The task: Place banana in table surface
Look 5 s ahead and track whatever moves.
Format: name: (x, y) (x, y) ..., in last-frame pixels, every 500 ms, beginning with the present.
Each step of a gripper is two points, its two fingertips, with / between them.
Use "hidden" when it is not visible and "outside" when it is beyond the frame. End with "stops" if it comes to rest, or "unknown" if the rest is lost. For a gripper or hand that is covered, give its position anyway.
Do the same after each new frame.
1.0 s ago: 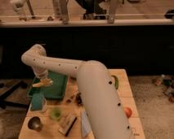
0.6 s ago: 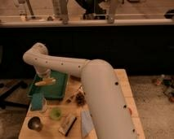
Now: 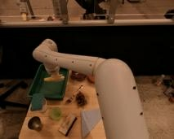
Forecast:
yellow banana: (54, 79) (63, 78) (67, 80) (67, 80) (69, 79) (80, 78) (89, 82) (94, 86) (97, 89) (98, 91) (99, 92)
robot's right gripper: (55, 79)/(55, 78) (65, 79)/(65, 78) (69, 80)/(69, 79) (69, 80)/(69, 79) (69, 80)/(69, 79) (81, 79)/(81, 78) (91, 83)/(91, 82) (96, 87)/(97, 86) (98, 90)/(98, 89) (100, 93)/(100, 92) (99, 96)/(101, 90)

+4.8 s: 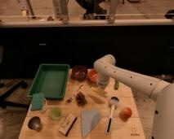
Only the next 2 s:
yellow banana: (99, 92) (99, 92) (99, 95) (100, 98) (100, 98)
robot's right gripper: (99, 94)/(100, 91) (98, 98)/(102, 87) (97, 99)/(103, 86) stops

